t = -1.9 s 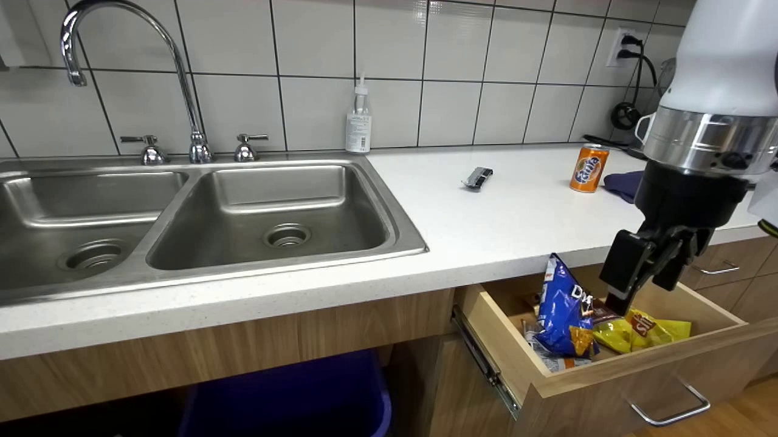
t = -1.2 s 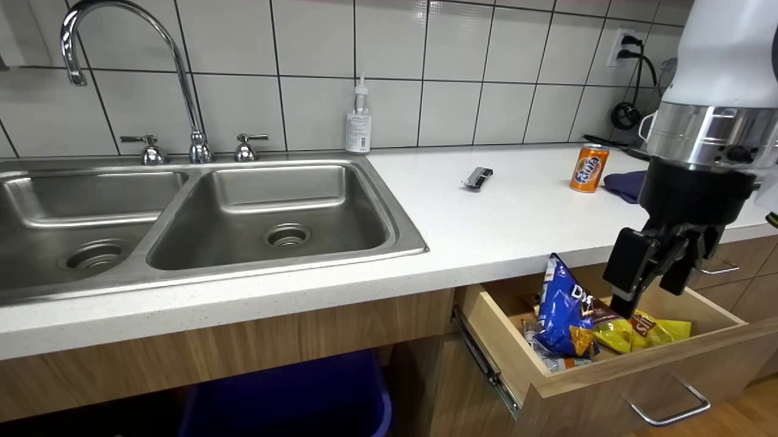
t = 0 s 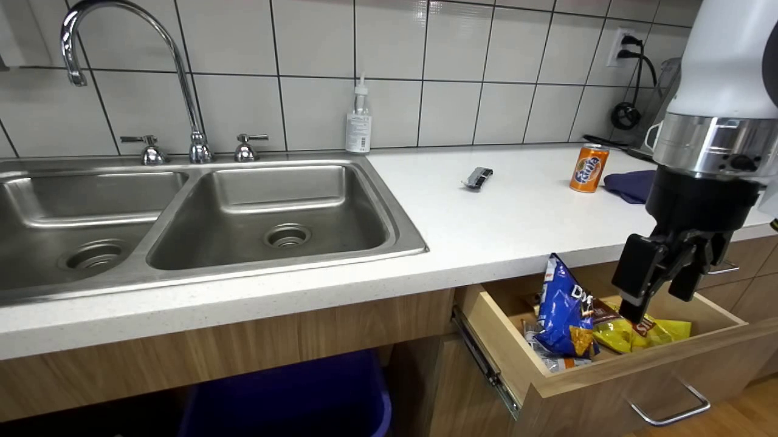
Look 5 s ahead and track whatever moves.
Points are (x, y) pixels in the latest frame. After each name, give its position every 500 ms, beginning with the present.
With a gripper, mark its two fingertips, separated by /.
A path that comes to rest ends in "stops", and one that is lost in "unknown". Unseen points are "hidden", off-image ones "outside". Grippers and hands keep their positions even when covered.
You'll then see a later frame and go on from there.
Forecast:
wooden drawer with metal handle: (617, 345) (617, 345) (617, 345) (617, 345) (617, 345) (617, 345) (617, 344) (611, 342) (605, 339) (597, 334) (586, 327)
blue Doritos bag: (565, 312) (565, 312) (565, 312) (565, 312) (565, 312) (565, 312) (564, 312) (561, 310) (558, 307) (554, 301) (548, 293)
gripper: (673, 295)/(631, 318) (676, 298)/(634, 322) (704, 309)/(659, 332) (724, 322)/(677, 344) (737, 347)/(689, 370) (735, 377)/(689, 403) (708, 367)/(663, 393) (695, 356)/(649, 380) (683, 343)/(638, 365) (674, 329)/(629, 348) (652, 312)/(608, 329)

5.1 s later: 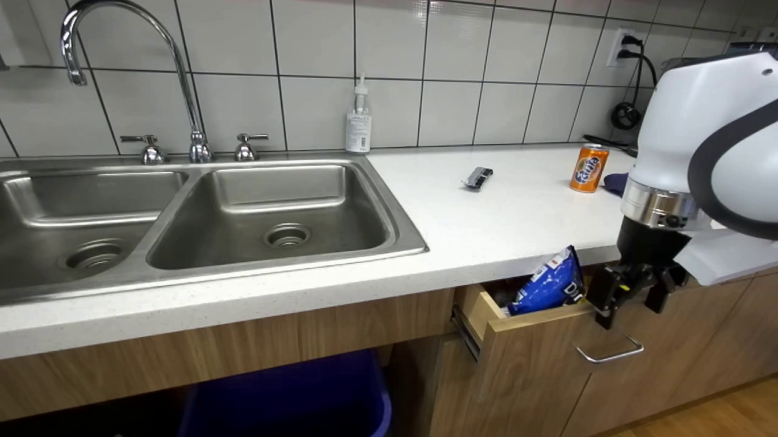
wooden drawer with metal handle: (583, 325) (579, 322) (575, 318) (573, 316) (571, 314) (570, 313) stops
blue Doritos bag: (547, 291) (544, 288) (541, 286) (538, 284) (536, 283) (534, 282) stops
gripper: (647, 308)/(604, 326) (640, 303)/(598, 319) (636, 300)/(594, 315) (631, 296)/(591, 312) (628, 294)/(588, 310) (627, 293)/(587, 308) (622, 289)/(583, 304) (621, 288)/(581, 303) (620, 288)/(581, 303) (622, 288)/(582, 302) (631, 288)/(588, 299)

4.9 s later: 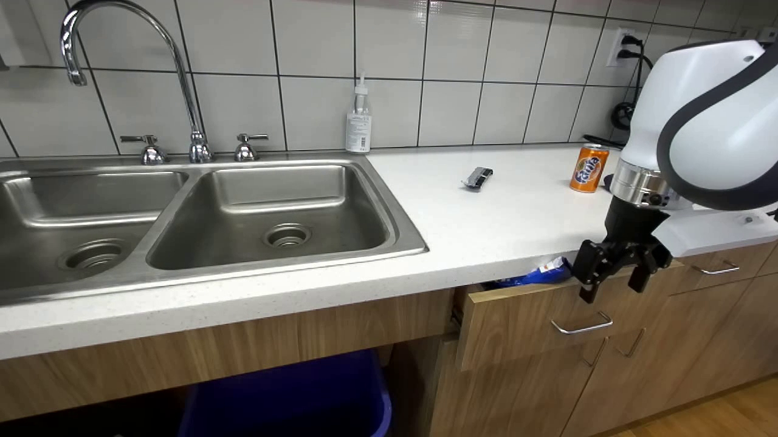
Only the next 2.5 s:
gripper: (630, 288)/(587, 300) (650, 278)/(603, 291) (672, 260)/(621, 273) (699, 253)/(643, 266) (701, 259)/(643, 272) (701, 260)/(643, 273)

